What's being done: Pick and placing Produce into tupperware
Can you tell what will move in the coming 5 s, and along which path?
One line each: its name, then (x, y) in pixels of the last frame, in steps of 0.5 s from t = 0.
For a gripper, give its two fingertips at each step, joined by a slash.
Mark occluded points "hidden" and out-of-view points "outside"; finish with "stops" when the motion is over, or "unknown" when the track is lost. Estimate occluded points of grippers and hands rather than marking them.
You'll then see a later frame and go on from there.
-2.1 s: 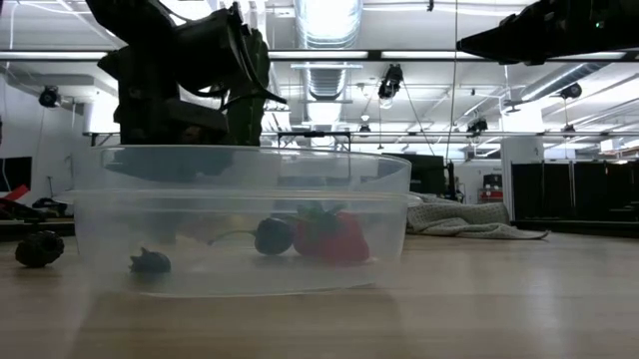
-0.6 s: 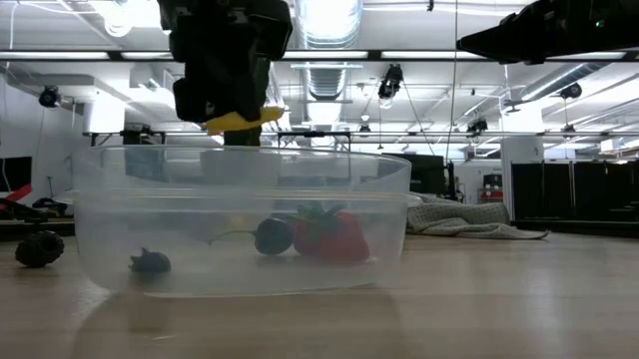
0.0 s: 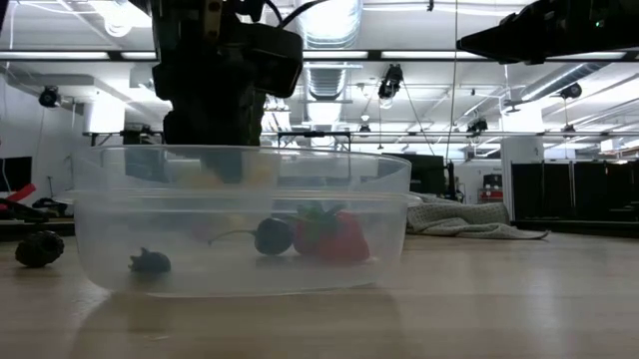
yellow baby corn: (225, 178) (224, 177) (224, 175) (219, 195) (210, 229) (193, 245) (182, 251) stops
robot's left gripper: (237, 181)/(237, 181) (235, 178)/(235, 176) (241, 177)/(242, 171) (244, 176)/(244, 170) (245, 176)/(245, 167) (231, 143)/(230, 116) (152, 131)/(127, 123) (93, 179)/(52, 179) (75, 228)/(26, 233) (71, 239)/(22, 246) (67, 260)/(16, 270)

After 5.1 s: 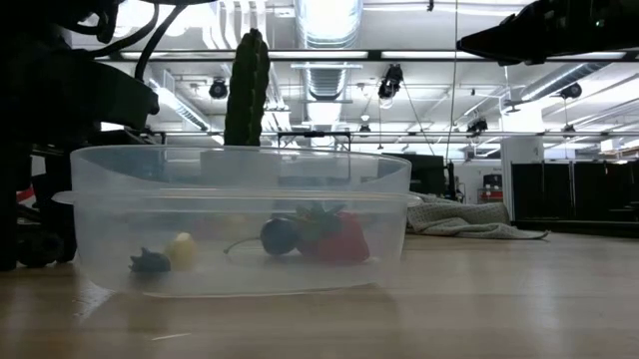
blackberry: (40, 249) (41, 249) (46, 238) (104, 173) (184, 111) (225, 152) (212, 206) (216, 214) (231, 238) stops
robot's left gripper: (67, 260)/(16, 270) (55, 263)/(32, 267) (60, 248)/(40, 251) (119, 184)/(103, 184) (197, 118)/(185, 115) (239, 159)/(228, 158) (225, 214)/(212, 215) (234, 207)/(214, 209) (257, 148)/(240, 145) (244, 98)/(236, 100) (217, 142)/(209, 145)

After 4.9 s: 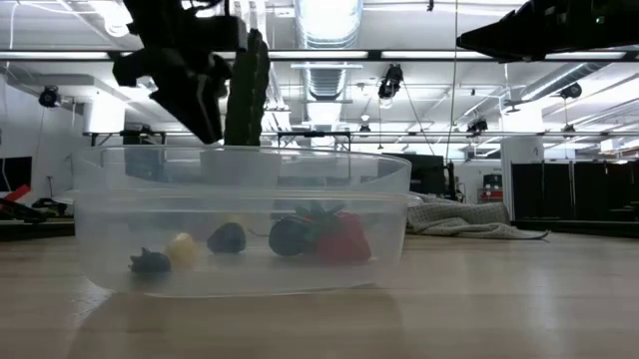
red strawberry: (209, 226) (209, 226) (209, 226) (209, 226) (209, 226) (209, 226) (209, 226) (208, 211) (238, 134) (260, 103) (247, 108)
pale yellow produce piece: (234, 223) (234, 223) (234, 223) (234, 223) (234, 223) (234, 223) (234, 223) (250, 223) (257, 224) stops
robot's left gripper: (221, 132)/(215, 136) (193, 185)/(182, 190) (194, 201)/(183, 208) (206, 208)/(196, 215) (203, 211)/(193, 218) (196, 228)/(187, 234) (192, 227)/(192, 227) (183, 206)/(183, 206) (228, 139)/(228, 139) (248, 114)/(248, 114) (232, 124)/(232, 124)

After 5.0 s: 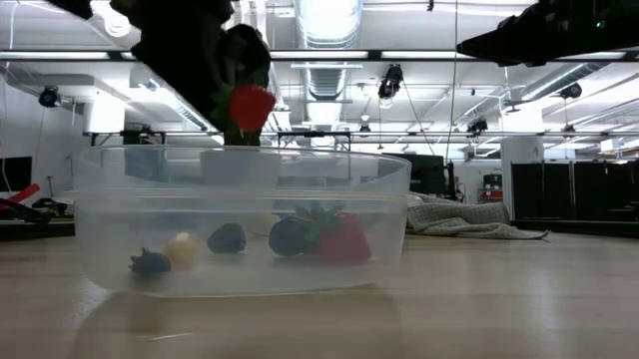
red strawberry: (247, 108) (226, 184) (220, 191) (216, 202) (215, 219) (215, 233) stops
robot's left gripper: (232, 124)/(232, 124) (210, 197)/(210, 197) (203, 207)/(203, 207) (204, 207)/(204, 207) (209, 206)/(201, 207) (222, 173)/(213, 173) (264, 140)/(236, 154) (262, 167)/(232, 183) (276, 172)/(244, 187) (271, 189)/(234, 204) (270, 200)/(231, 215)

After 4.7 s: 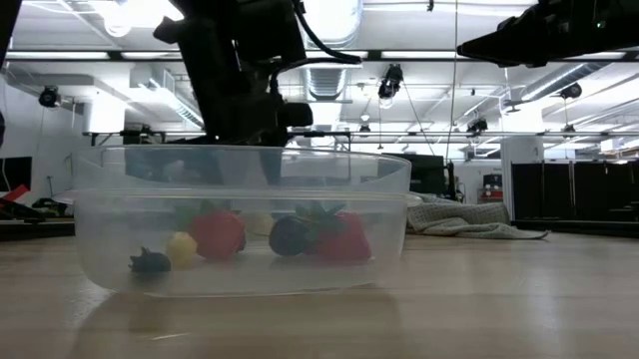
pale yellow produce piece: (259, 224) (259, 224) (259, 224) (259, 224) (259, 224) (259, 224) (261, 224) (264, 224) (267, 224) (273, 224) (276, 224)
robot's left gripper: (277, 189)/(241, 205) (277, 201)/(240, 218) (277, 208)/(242, 224) (279, 208)/(247, 224) (280, 211)/(248, 227) (281, 225)/(247, 240) (285, 223)/(251, 238) (288, 221)/(254, 237) (293, 219)/(259, 235) (288, 224)/(262, 236) (289, 224)/(262, 236)

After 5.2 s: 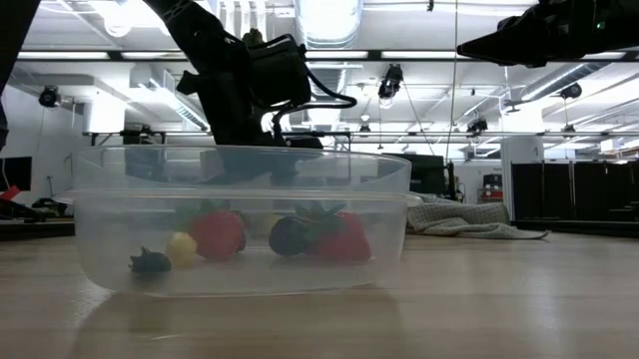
robot's left gripper: (288, 225)/(264, 236) (283, 227)/(268, 234) (283, 220)/(269, 227) (291, 196)/(262, 213) (300, 134)/(278, 152) (293, 147)/(275, 150) (292, 174)/(276, 177) (288, 186)/(282, 189) (287, 185)/(294, 183) (279, 194)/(296, 188) (271, 204)/(290, 199)

